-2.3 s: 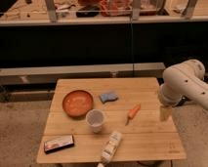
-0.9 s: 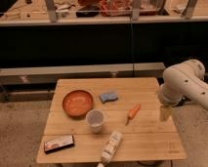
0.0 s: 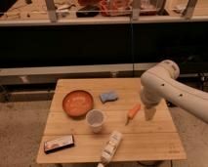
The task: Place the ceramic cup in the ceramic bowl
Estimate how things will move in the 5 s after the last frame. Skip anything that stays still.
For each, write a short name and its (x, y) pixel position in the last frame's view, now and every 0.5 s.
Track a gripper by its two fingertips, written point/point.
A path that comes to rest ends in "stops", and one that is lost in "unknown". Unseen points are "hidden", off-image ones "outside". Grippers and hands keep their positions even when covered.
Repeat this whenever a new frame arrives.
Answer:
robot's right gripper: (146, 121)/(138, 98) (139, 122)/(129, 100) (134, 123)/(123, 101) (131, 124)/(118, 103) (126, 124)/(112, 104) (122, 124)/(105, 106) (120, 124)/(102, 107) (119, 124)/(100, 109) (118, 124)/(99, 111) (117, 124)/(97, 113) (116, 125)/(96, 115)

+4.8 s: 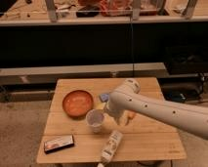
translucent white cup: (96, 121) (96, 121) (96, 121) (96, 121) (96, 121) (96, 121) (96, 120) (96, 120) (99, 119) (101, 119) (102, 117)
robot's right gripper: (117, 125)/(97, 114) (116, 125)/(96, 115) (115, 126)/(95, 117) (115, 126)/(94, 118) (115, 127)/(94, 119) (115, 128)/(94, 121) (116, 130)/(95, 122) (114, 130)/(97, 123) (110, 129)/(102, 126) (108, 126)/(107, 125) (108, 123)/(107, 122)

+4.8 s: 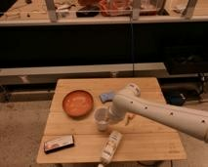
translucent white cup: (102, 118) (102, 114) (101, 110) (99, 107) (95, 104) (90, 101) (84, 99) (77, 98) (72, 96) (69, 95) (66, 94)
orange ceramic bowl: (78, 104) (78, 104) (78, 104) (78, 104) (77, 103) (75, 102) (70, 100) (66, 98) (63, 96) stops
robot's right gripper: (109, 125)/(107, 124) (109, 121)/(107, 120) (108, 116)/(106, 115) (105, 113)/(104, 113) (102, 110)/(101, 109) (98, 107)/(96, 107) (90, 105)/(89, 104) (86, 103)/(85, 102) (81, 100)/(80, 100) (77, 99)/(75, 99) (75, 98)/(73, 98)

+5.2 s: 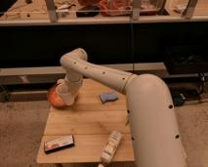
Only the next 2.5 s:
robot's right gripper: (74, 98)/(72, 98) (74, 98)/(71, 97) (77, 98)/(69, 96) (76, 97)/(70, 96) (77, 97)/(68, 95) (77, 96)/(68, 94)

